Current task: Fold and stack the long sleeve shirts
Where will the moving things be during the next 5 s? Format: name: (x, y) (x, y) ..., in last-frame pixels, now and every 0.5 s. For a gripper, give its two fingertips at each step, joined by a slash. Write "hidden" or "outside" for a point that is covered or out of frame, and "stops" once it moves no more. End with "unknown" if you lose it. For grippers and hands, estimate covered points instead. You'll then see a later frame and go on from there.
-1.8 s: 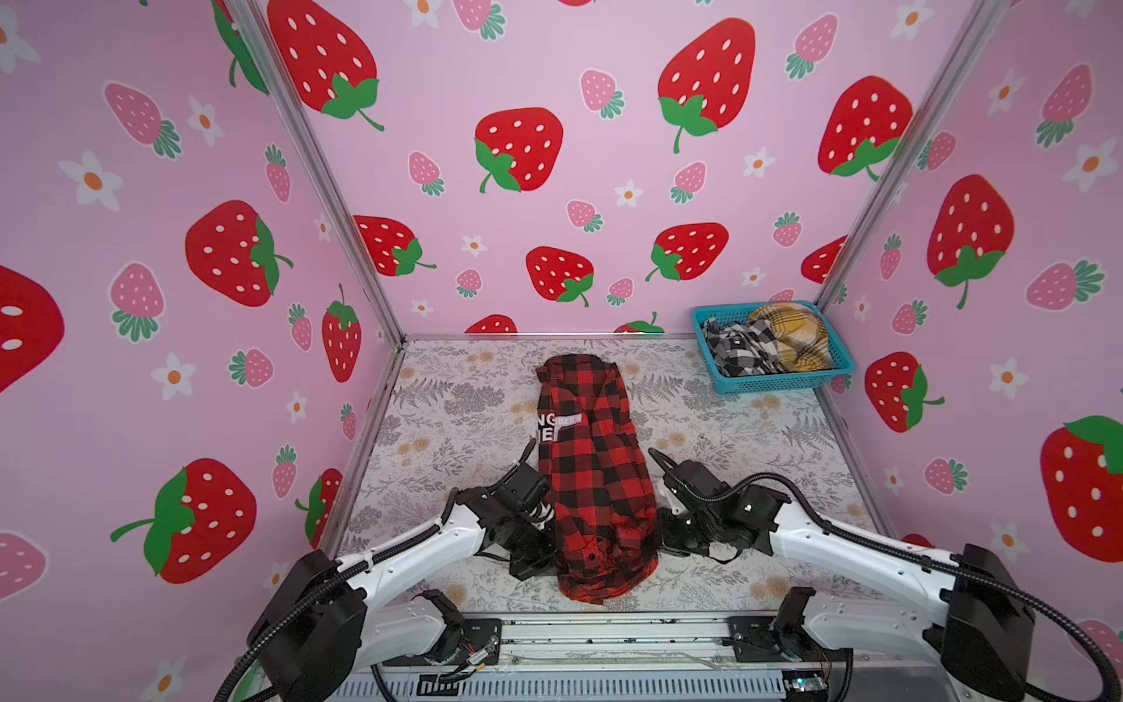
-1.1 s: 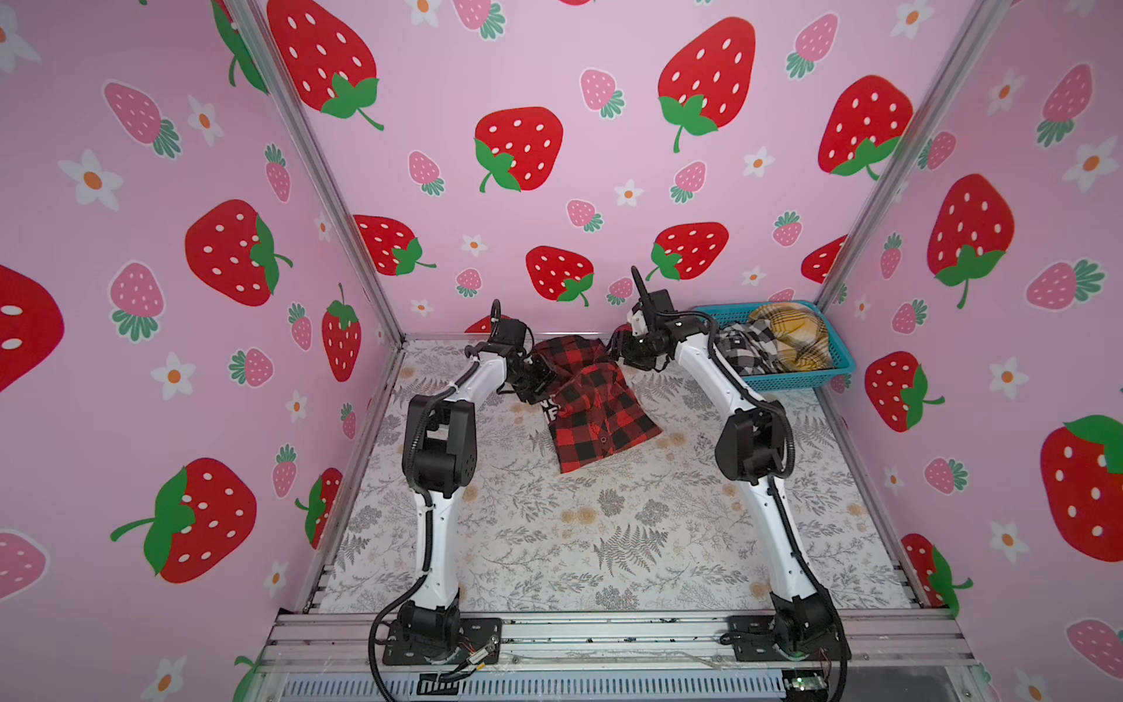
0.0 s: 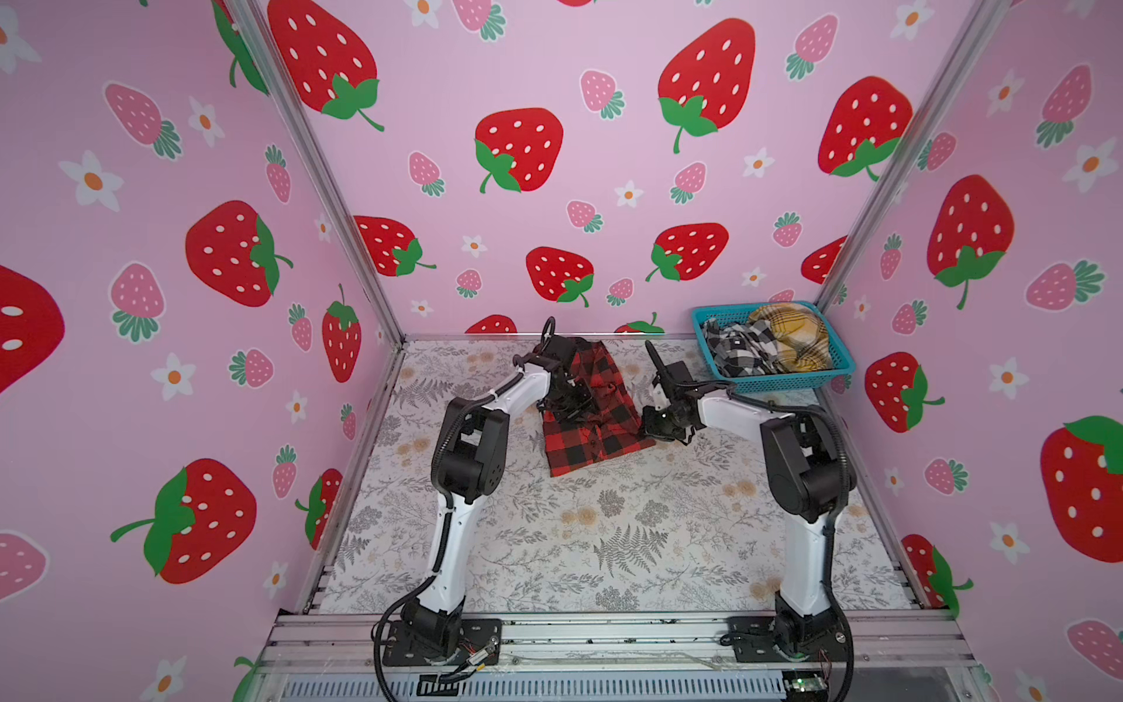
red and black plaid shirt: (593, 412) (584, 444) (587, 443) (589, 442) (590, 442) (592, 440) (593, 440) (593, 443) (590, 449) stops
robot's left gripper: (589, 419)/(597, 413) (579, 436)/(594, 427) (569, 433)/(581, 426) (560, 433)/(572, 425) (568, 413)/(577, 408) (553, 441)/(560, 436) (544, 439)/(556, 432) (589, 458)/(592, 456) (566, 491)/(570, 490) (534, 437)/(543, 429) (534, 453)/(546, 444)
robot's right gripper: (638, 434)/(646, 435) (627, 459)/(644, 461) (613, 447)/(616, 447) (629, 450)/(636, 452) (627, 418)/(636, 420) (611, 432)/(617, 433) (608, 415)/(626, 417) (615, 452)/(624, 452) (611, 483)/(620, 482) (609, 456)/(617, 456) (613, 461)/(619, 461)

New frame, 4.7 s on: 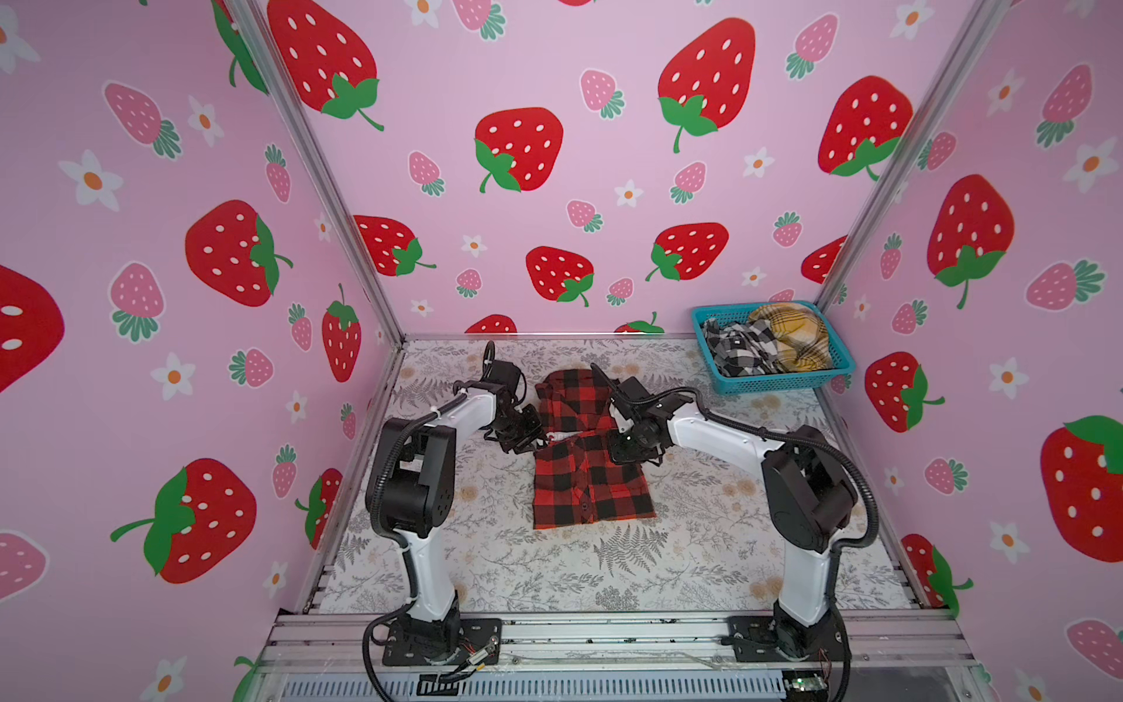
robot's left gripper: (535, 447)/(547, 438) (538, 453)/(545, 447) (542, 431)/(542, 431) (528, 432)/(542, 420) (556, 457)/(558, 456) (562, 452)/(567, 449) (587, 466)/(588, 465) (591, 477)/(592, 477) (583, 425)/(584, 424) (583, 444)/(583, 444) (540, 419)/(562, 408)
robot's right gripper: (611, 458)/(618, 458) (612, 463)/(618, 463) (609, 455)/(615, 455) (584, 439)/(592, 439) (574, 452)/(581, 452) (596, 428)/(604, 429) (621, 432)/(627, 432) (621, 429)/(627, 429) (621, 444)/(629, 445) (623, 488)/(630, 488) (632, 490)/(650, 491)

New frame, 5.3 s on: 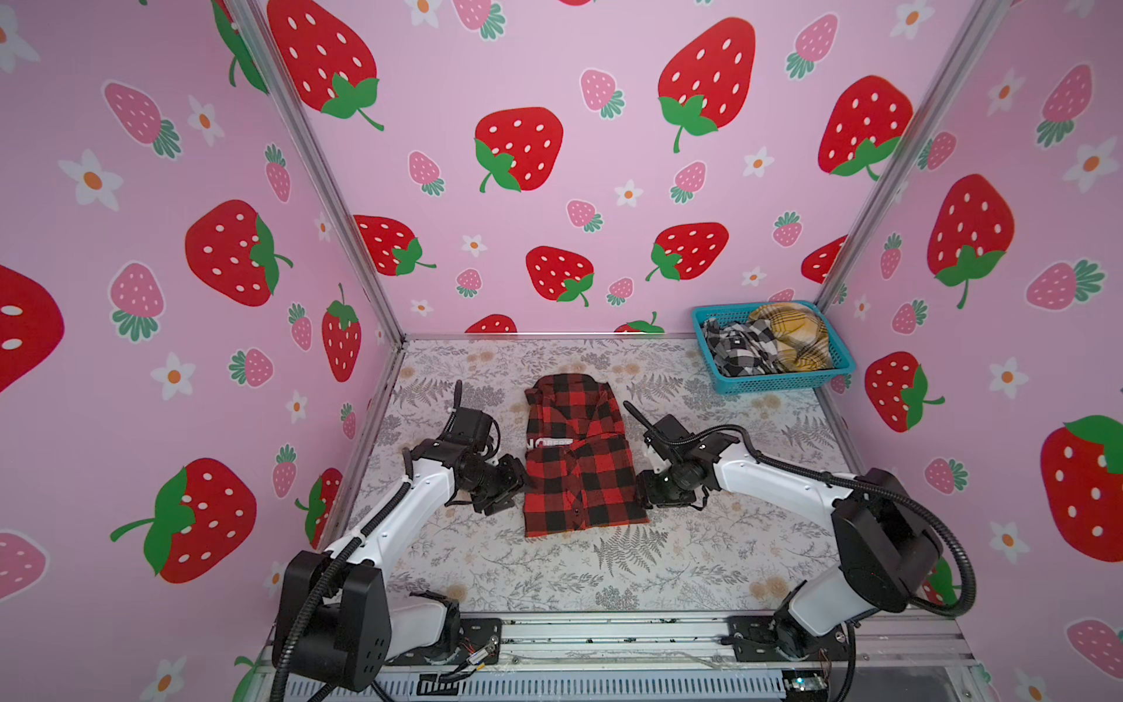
robot's left gripper: (515, 503)/(535, 488) (520, 522)/(536, 506) (521, 530)/(535, 517) (524, 523)/(538, 512) (520, 519)/(537, 507) (527, 550)/(542, 535) (528, 534)/(543, 520) (526, 531)/(542, 518) (523, 528)/(539, 514) (519, 542)/(535, 525) (518, 543)/(535, 525)
robot's right gripper: (635, 501)/(657, 502) (639, 515)/(656, 517) (637, 515)/(642, 516) (645, 523)/(645, 523) (648, 526)/(662, 530) (649, 522)/(666, 526) (656, 514)/(670, 518) (658, 494)/(672, 500) (661, 496)/(675, 502) (659, 500)/(673, 505) (651, 508)/(665, 513)

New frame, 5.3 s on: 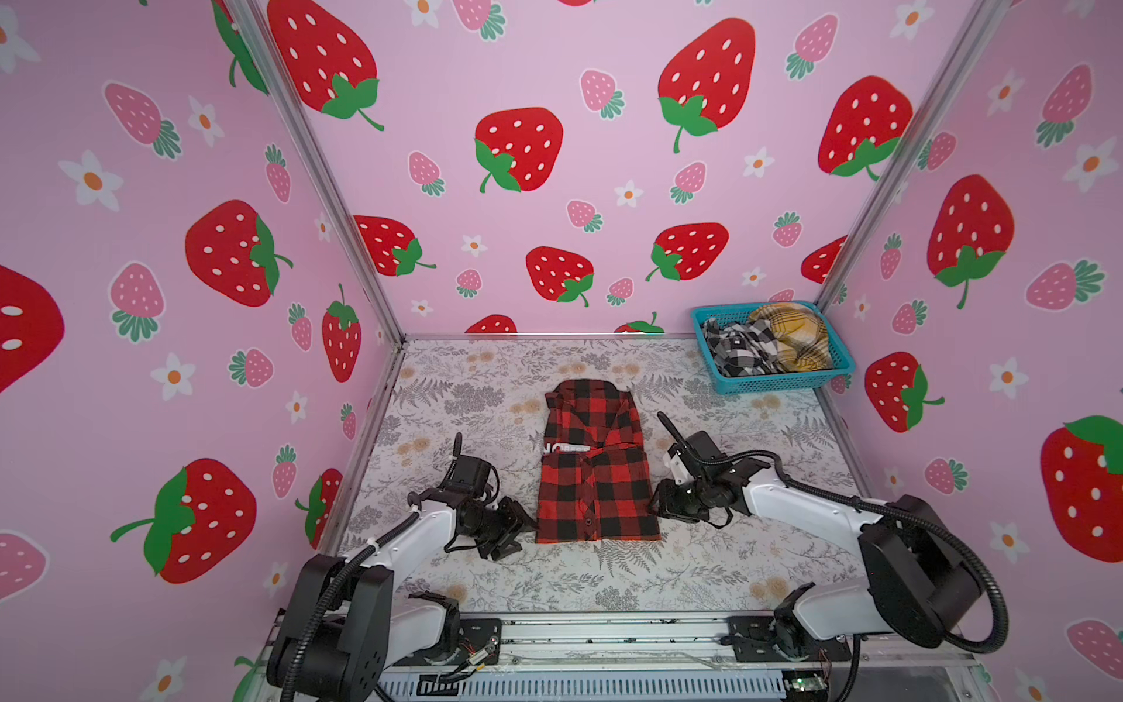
red and black plaid shirt: (595, 463) (595, 463) (595, 463) (595, 463) (594, 463) (592, 461) (592, 468) (593, 488) (591, 503) stops
robot's left gripper: (521, 545)/(537, 528) (530, 540)/(545, 523) (537, 541)/(549, 526) (540, 538)/(548, 528) (545, 531)/(548, 528) (542, 524)/(542, 524) (540, 535)/(540, 535) (540, 554)/(540, 554) (538, 575)/(538, 575) (538, 582)/(538, 581) (538, 570)/(538, 570)
robot's right gripper: (648, 509)/(663, 514) (650, 526)/(664, 531) (646, 527)/(660, 532) (644, 527)/(657, 532) (643, 527)/(649, 529) (644, 517)/(645, 517) (646, 526)/(647, 526) (651, 545)/(652, 545) (654, 558)/(654, 558) (655, 563)/(656, 563) (653, 551)/(653, 552)

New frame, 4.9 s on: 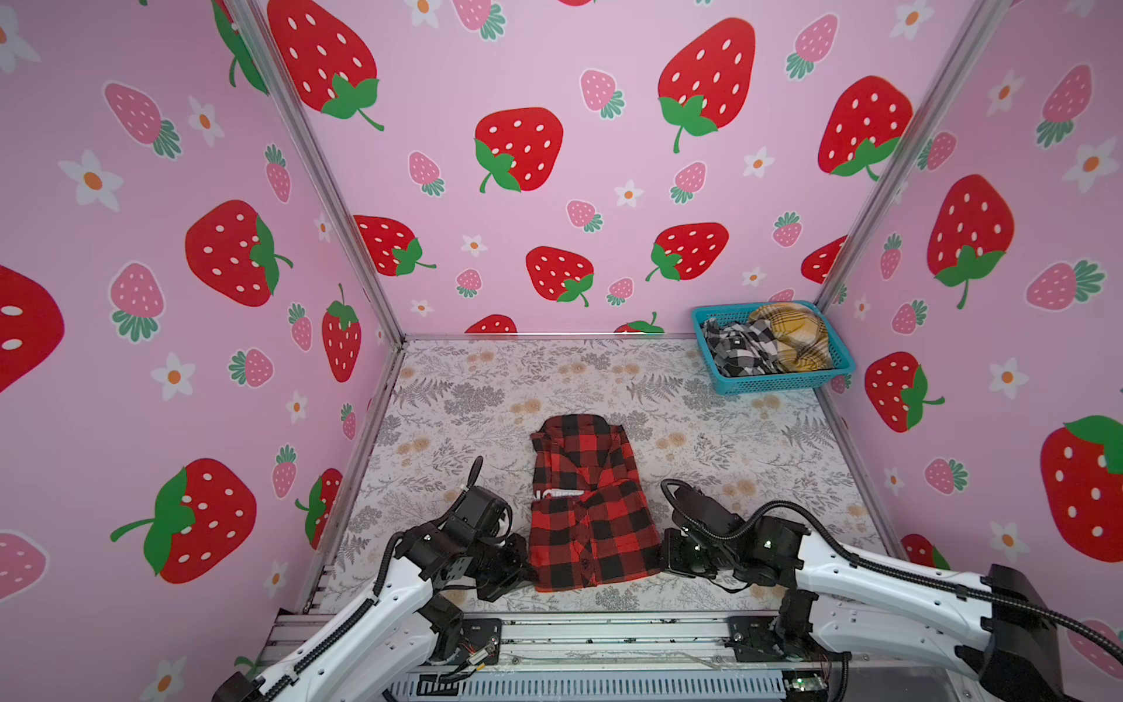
red and black plaid shirt: (590, 505) (590, 505) (582, 463) (575, 421) (574, 412) (584, 437) (598, 474) (602, 479) stops
robot's left gripper: (537, 577)/(537, 577) (536, 579)/(536, 578) (537, 513)/(537, 513) (515, 385)/(530, 368) (541, 382)/(550, 375) (557, 417)/(566, 411) (546, 431)/(564, 420) (543, 451)/(554, 441) (556, 435)/(557, 435) (564, 438)/(574, 430) (566, 441)/(576, 435)
robot's right gripper: (654, 557)/(655, 557) (657, 563)/(657, 563) (648, 486)/(648, 486) (600, 349)/(626, 360) (601, 380)/(611, 382) (609, 432)/(621, 434) (625, 433)/(645, 437) (627, 429)/(642, 433) (642, 426)/(643, 426) (649, 437)/(659, 441) (642, 446)/(651, 448)

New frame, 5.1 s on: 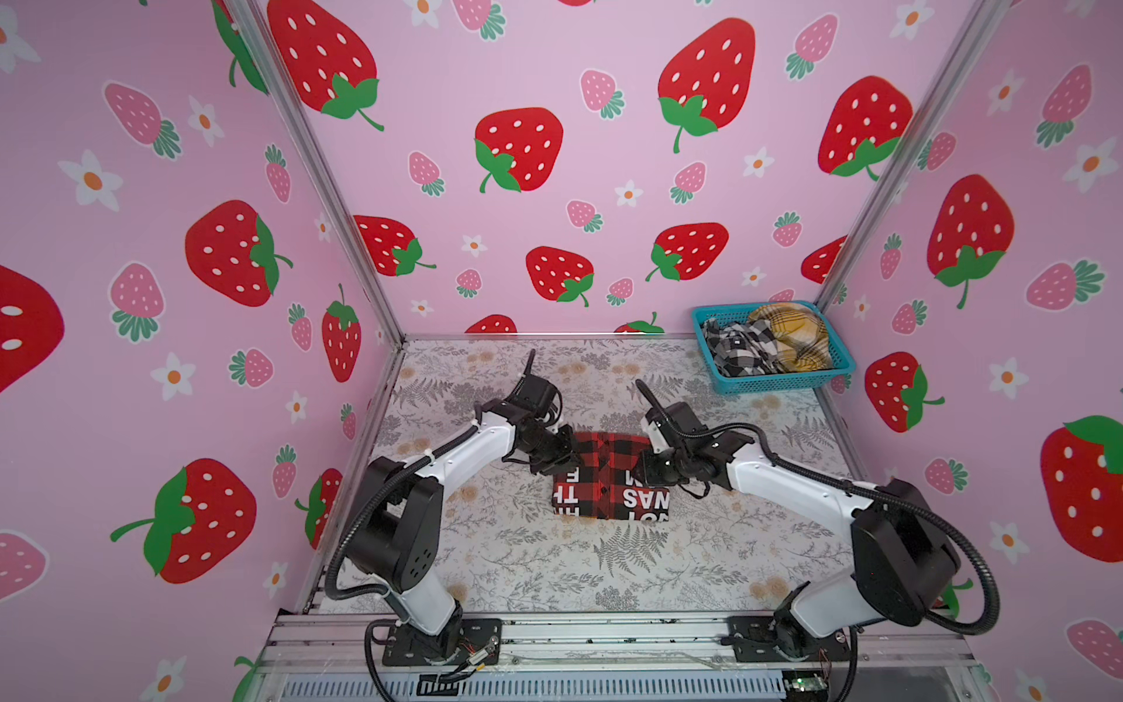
robot's left gripper: (577, 467)/(583, 464) (585, 500)/(586, 499) (583, 478)/(586, 477) (583, 480)/(591, 477) (604, 466)/(608, 464) (604, 455)/(612, 451) (590, 503)/(597, 500) (576, 523)/(581, 520) (572, 453)/(576, 450) (574, 466)/(579, 462) (591, 437)/(596, 434)
robot's right gripper: (635, 473)/(642, 474) (644, 505)/(648, 505) (661, 510)/(666, 511) (648, 475)/(655, 476) (625, 459)/(630, 460) (625, 452)/(630, 453) (646, 487)/(652, 488) (657, 513)/(663, 514) (647, 464)/(653, 466) (648, 466)/(654, 468) (626, 442)/(633, 444)

